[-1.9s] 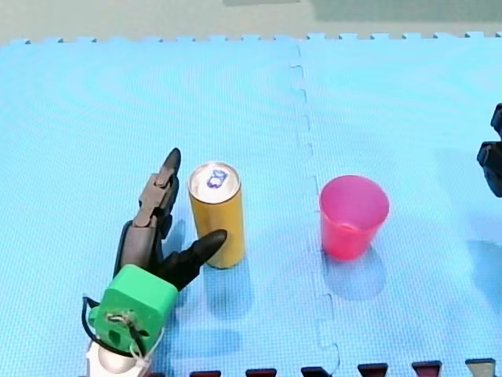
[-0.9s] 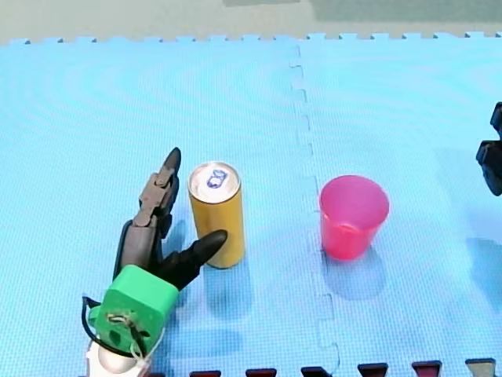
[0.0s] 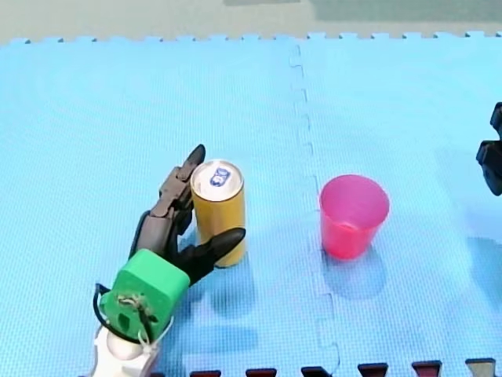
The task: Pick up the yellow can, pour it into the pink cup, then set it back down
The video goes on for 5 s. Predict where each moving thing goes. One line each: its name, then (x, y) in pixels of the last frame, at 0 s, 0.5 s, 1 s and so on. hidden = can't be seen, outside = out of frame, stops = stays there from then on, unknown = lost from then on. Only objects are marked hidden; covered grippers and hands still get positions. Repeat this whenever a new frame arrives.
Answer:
yellow can: (220, 214) (226, 211) (224, 209) (229, 196) (224, 195) (243, 159) (264, 122) (279, 87) (279, 76) (273, 85) (279, 95)
robot's left hand: (225, 195) (240, 191) (241, 183) (245, 192) (240, 192) (264, 150) (282, 116) (297, 84) (292, 83) (287, 96) (303, 111)
robot's right hand: (491, 160) (490, 159) (491, 160) (492, 159) (491, 159) (488, 160) (484, 162) (480, 168) (475, 171) stops

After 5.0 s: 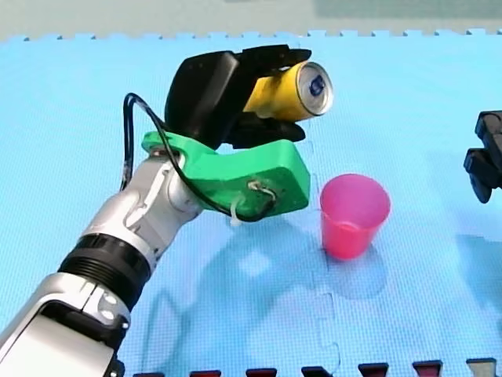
yellow can: (277, 94) (304, 110) (291, 111) (284, 110) (281, 108) (285, 107) (285, 108) (276, 105) (275, 104) (258, 117) (243, 131)
robot's left hand: (299, 109) (319, 118) (306, 119) (292, 114) (292, 112) (299, 112) (295, 116) (289, 114) (288, 112) (268, 123) (253, 137)

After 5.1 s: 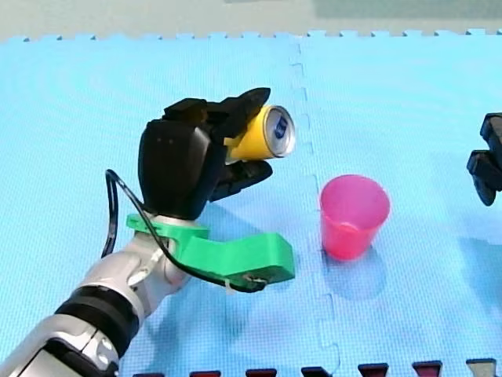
yellow can: (242, 137) (237, 160) (231, 179) (228, 193) (235, 199) (235, 198) (229, 198) (231, 210) (227, 210) (225, 211) (231, 210)
robot's left hand: (252, 141) (248, 162) (246, 182) (244, 188) (250, 189) (248, 186) (240, 185) (244, 201) (245, 203) (246, 205) (248, 210)
robot's right hand: (481, 171) (480, 172) (480, 172) (480, 172) (481, 171) (483, 171) (485, 171) (486, 170) (487, 170) (491, 169) (492, 167)

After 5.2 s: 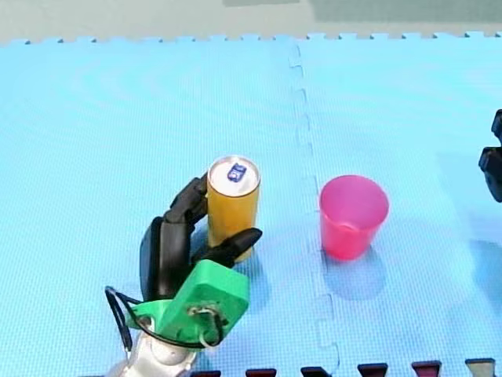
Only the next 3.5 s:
robot's left hand: (237, 213) (223, 212) (226, 212) (225, 208) (197, 221) (195, 233) (195, 222) (199, 216)

